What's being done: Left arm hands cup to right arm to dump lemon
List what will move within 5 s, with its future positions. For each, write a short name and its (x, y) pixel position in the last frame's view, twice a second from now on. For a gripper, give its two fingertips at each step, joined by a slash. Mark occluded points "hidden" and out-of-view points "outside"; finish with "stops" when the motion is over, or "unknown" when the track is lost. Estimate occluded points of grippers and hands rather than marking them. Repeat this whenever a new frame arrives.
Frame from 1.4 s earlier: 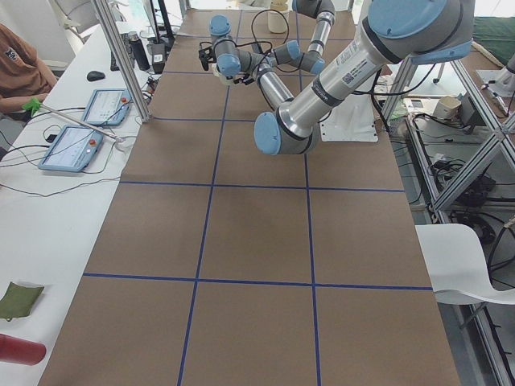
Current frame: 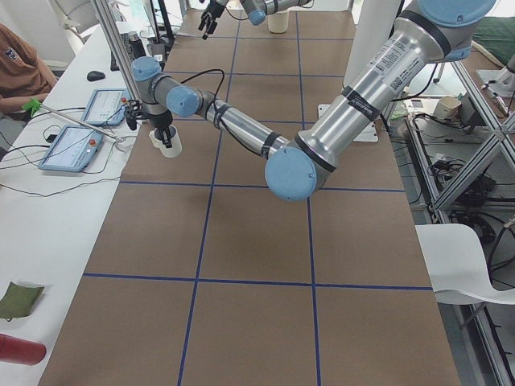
white cup: (168, 143) (192, 168) (215, 192) (234, 208) (246, 214) stops
robot's left gripper: (170, 147)/(170, 146) (191, 193)/(191, 192) (223, 209)/(223, 208) (241, 217)/(241, 216) (247, 219)/(247, 217) (248, 224)/(248, 208) (233, 223)/(236, 202) (198, 238)/(210, 216) (198, 253)/(210, 229) (203, 268)/(214, 242) (204, 272)/(213, 246)
robot's right gripper: (205, 39)/(201, 30) (214, 28)/(212, 21) (229, 21)/(226, 15) (240, 22)/(238, 15) (242, 22)/(240, 16) (243, 23)/(241, 16) (246, 23)/(244, 17) (248, 17)/(246, 10) (256, 10)/(254, 4) (260, 7)/(258, 1) (262, 8)/(260, 2)

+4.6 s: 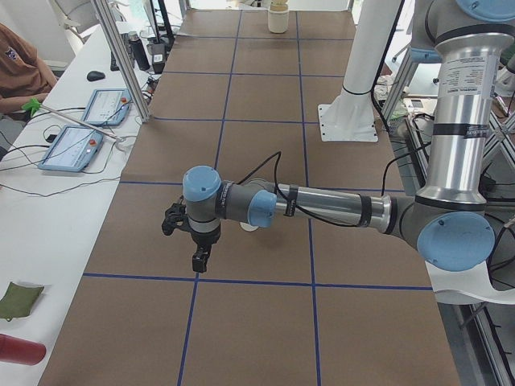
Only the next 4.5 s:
robot's left gripper: (203, 269)/(213, 243) (205, 273)/(214, 246) (210, 272)/(218, 245) stops

